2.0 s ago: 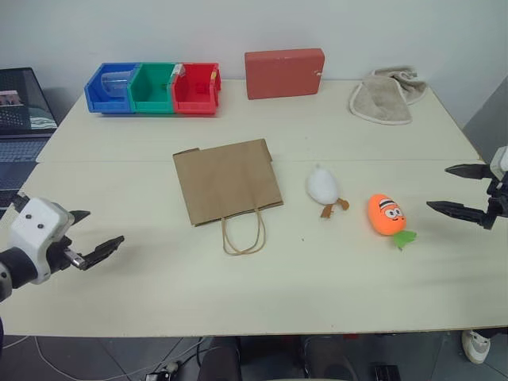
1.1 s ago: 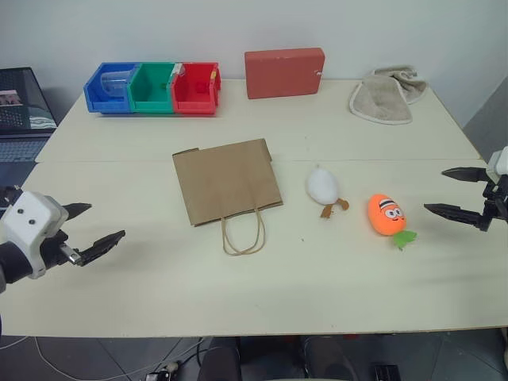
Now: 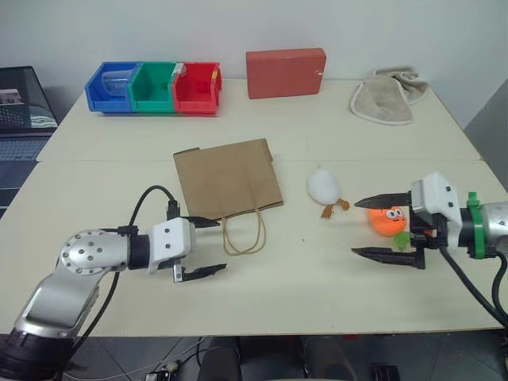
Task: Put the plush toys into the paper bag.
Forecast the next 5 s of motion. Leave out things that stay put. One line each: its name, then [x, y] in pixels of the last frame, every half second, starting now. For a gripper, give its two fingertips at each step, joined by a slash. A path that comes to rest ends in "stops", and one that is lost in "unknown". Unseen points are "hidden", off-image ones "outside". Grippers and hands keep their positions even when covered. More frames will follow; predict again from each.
brown paper bag: [228, 182] [231, 181] [235, 180] [239, 183] [247, 187] [253, 189] [249, 187] [237, 178] stops
left gripper: [221, 224]/[227, 265] [229, 229]/[233, 268] [236, 248]/[235, 252] [248, 236]/[248, 239] [266, 214]/[266, 217] [272, 189]/[271, 192] [262, 157]/[262, 160] [249, 110]/[249, 113] [245, 129]/[245, 132] [239, 146]/[239, 149] [234, 163]/[234, 166]
right gripper: [354, 204]/[351, 249] [342, 206]/[337, 251] [339, 206]/[333, 252] [338, 210]/[333, 256] [316, 207]/[311, 234] [277, 205]/[276, 209] [250, 196]/[248, 202] [248, 185]/[242, 194] [266, 184]/[258, 194] [297, 186]/[288, 196] [328, 188]/[318, 197]

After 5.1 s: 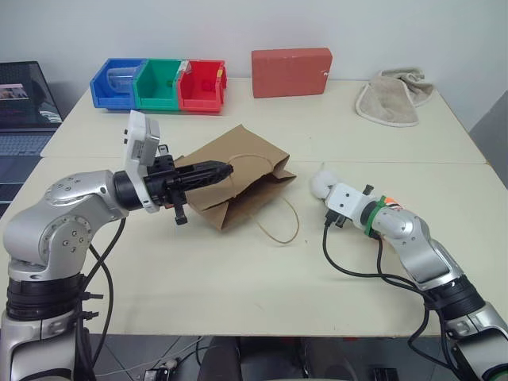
white plush toy with brown feet: [327, 188] [297, 190] [259, 192] [244, 192] [240, 192] stops
orange carrot plush toy: [393, 221] [394, 221] [395, 221] [395, 221] [395, 221] [394, 221] [389, 215] [362, 201] [305, 184] [263, 176] [261, 180]
left gripper: [233, 167]/[233, 170] [232, 162]/[232, 166] [232, 158]/[232, 161] [231, 151]/[231, 155] [228, 145]/[229, 148] [228, 143]/[229, 146] [229, 148]/[229, 151] [228, 147]/[229, 150] [229, 143]/[229, 146] [232, 139]/[233, 142] [234, 136]/[234, 139]
right gripper: [334, 188]/[324, 198] [303, 189]/[298, 197] [266, 190]/[264, 198] [260, 181]/[256, 199] [270, 168]/[261, 202] [323, 176]/[314, 218] [397, 206]/[388, 232] [372, 200]/[369, 211] [318, 180]/[316, 192] [273, 167]/[270, 181] [268, 151]/[259, 186]

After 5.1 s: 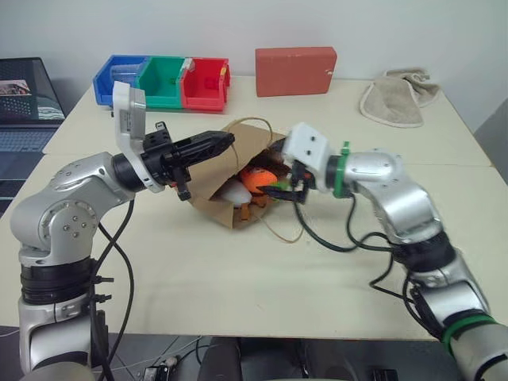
brown paper bag: [236, 175] [235, 174] [235, 174] [243, 171] [287, 162] [294, 166] [297, 167] [298, 168] [299, 170] [300, 170] [305, 180]
white plush toy with brown feet: [237, 194] [234, 193] [230, 192] [227, 190] hidden hidden hidden hidden [281, 181] hidden hidden
orange carrot plush toy: [261, 181] [259, 178] [257, 174] [260, 170] [284, 162] [297, 165] [303, 166] [304, 165] [306, 163] [308, 163] hidden
left gripper: [234, 136]/[234, 139] [230, 129]/[230, 132] [227, 122]/[228, 125] [229, 114]/[230, 117] [249, 98]/[250, 102] [229, 119]/[241, 138] [231, 142]/[247, 167] [247, 157]/[261, 183] [258, 163]/[273, 192] [271, 162]/[292, 182] [275, 168]/[285, 179]
right gripper: [268, 148]/[256, 187] [282, 163]/[274, 194] [284, 181]/[281, 196] [292, 186]/[292, 188] [317, 137]/[318, 141] [354, 137]/[344, 159] [359, 157]/[349, 196] [345, 179]/[340, 225] [343, 183]/[337, 228] [341, 174]/[331, 220] [355, 171]/[343, 217]

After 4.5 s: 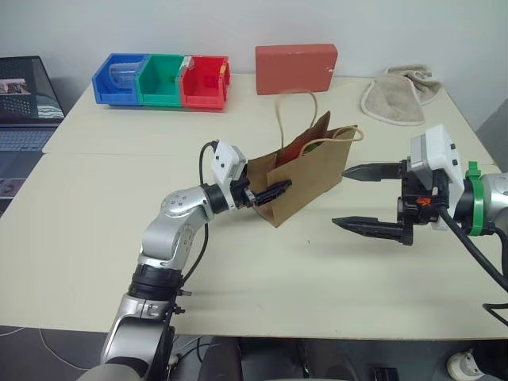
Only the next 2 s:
brown paper bag: [300, 170] [305, 180] [314, 194] [323, 205] [321, 203]
left gripper: [271, 162]/[292, 182] [275, 168]/[285, 179] [285, 178]/[287, 183] [286, 184]/[290, 198] [264, 182]/[270, 214]
right gripper: [341, 174]/[331, 220] [355, 171]/[343, 217] [383, 175]/[366, 221] [409, 183]/[388, 228] [407, 179]/[389, 224]

